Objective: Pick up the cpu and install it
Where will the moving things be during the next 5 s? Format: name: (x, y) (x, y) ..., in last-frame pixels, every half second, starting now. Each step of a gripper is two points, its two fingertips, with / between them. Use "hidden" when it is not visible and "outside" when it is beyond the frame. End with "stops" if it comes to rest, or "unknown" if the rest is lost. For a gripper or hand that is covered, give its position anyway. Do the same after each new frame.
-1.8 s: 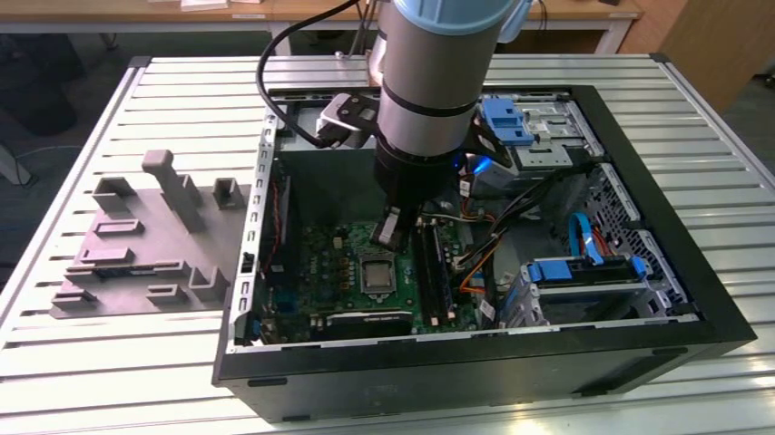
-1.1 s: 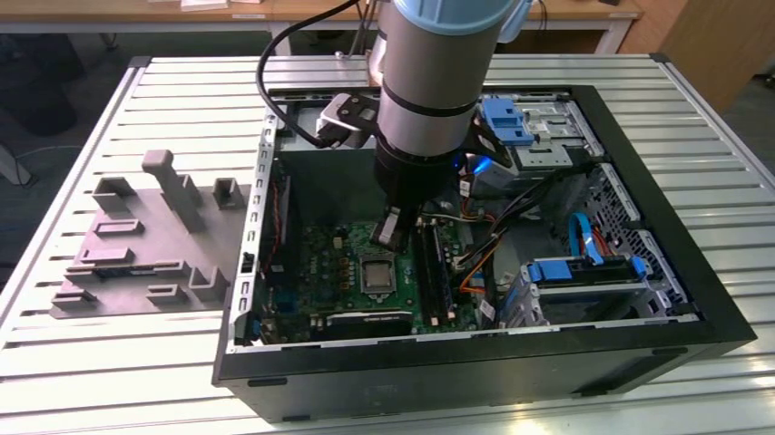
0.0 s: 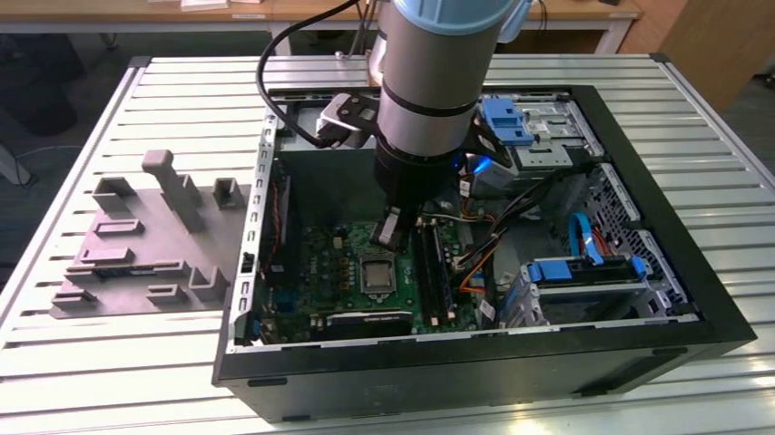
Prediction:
gripper: (400, 249)/(400, 250) (400, 249)/(400, 250) (402, 249)/(402, 250) (407, 249)/(406, 249) (407, 249)/(407, 249) (412, 249)/(412, 249) (412, 242)/(412, 242) (414, 241)/(413, 241) (413, 236)/(413, 236) (412, 229)/(412, 229) (413, 227)/(413, 227)

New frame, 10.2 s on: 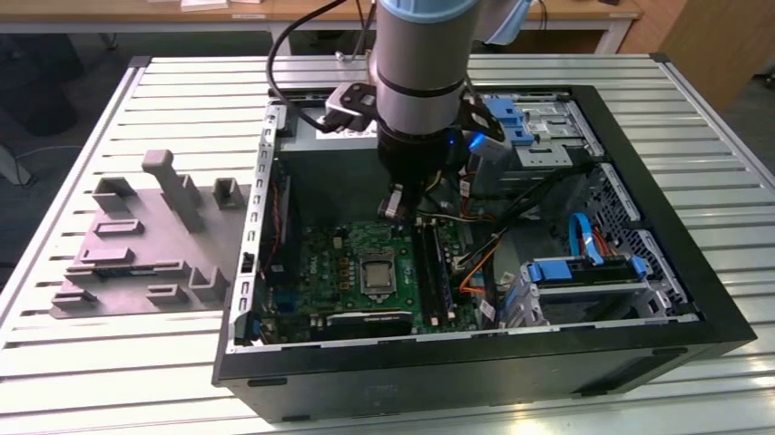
gripper: (409, 225)/(409, 225) (410, 228)/(409, 229) (410, 230)/(409, 230) (410, 230)/(410, 230) (410, 230)/(410, 230) (410, 230)/(410, 230) (410, 232)/(410, 232) (410, 234)/(410, 235) (410, 238)/(410, 239) stops

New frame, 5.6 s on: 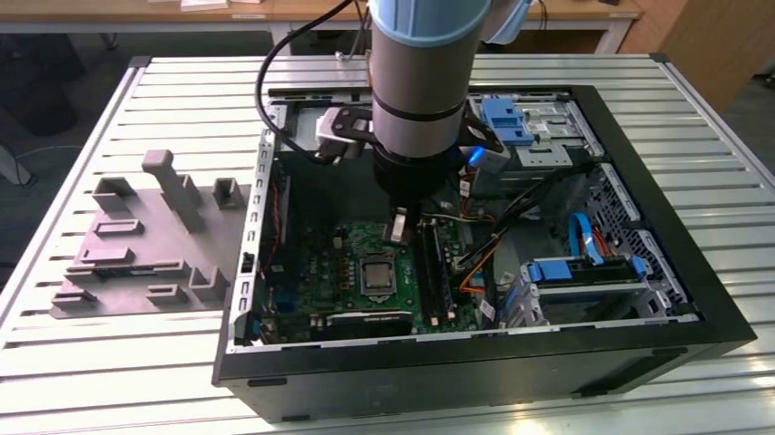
gripper: (407, 244)/(407, 244) (407, 244)/(407, 245) (407, 245)/(407, 245) (407, 245)/(407, 245) (407, 245)/(407, 245) (407, 245)/(407, 245) (407, 248)/(407, 248) (407, 250)/(407, 250) (407, 253)/(407, 254) (407, 256)/(407, 257) (407, 260)/(407, 261)

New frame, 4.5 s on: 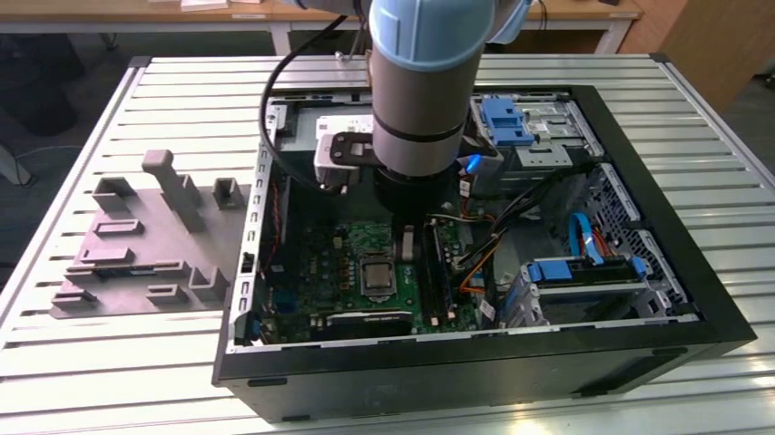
gripper: (407, 256)/(407, 257) (407, 260)/(407, 261) (408, 265)/(408, 265) (408, 271)/(408, 271) (408, 277)/(408, 277) (408, 281)/(408, 281) (408, 283)/(408, 284) stops

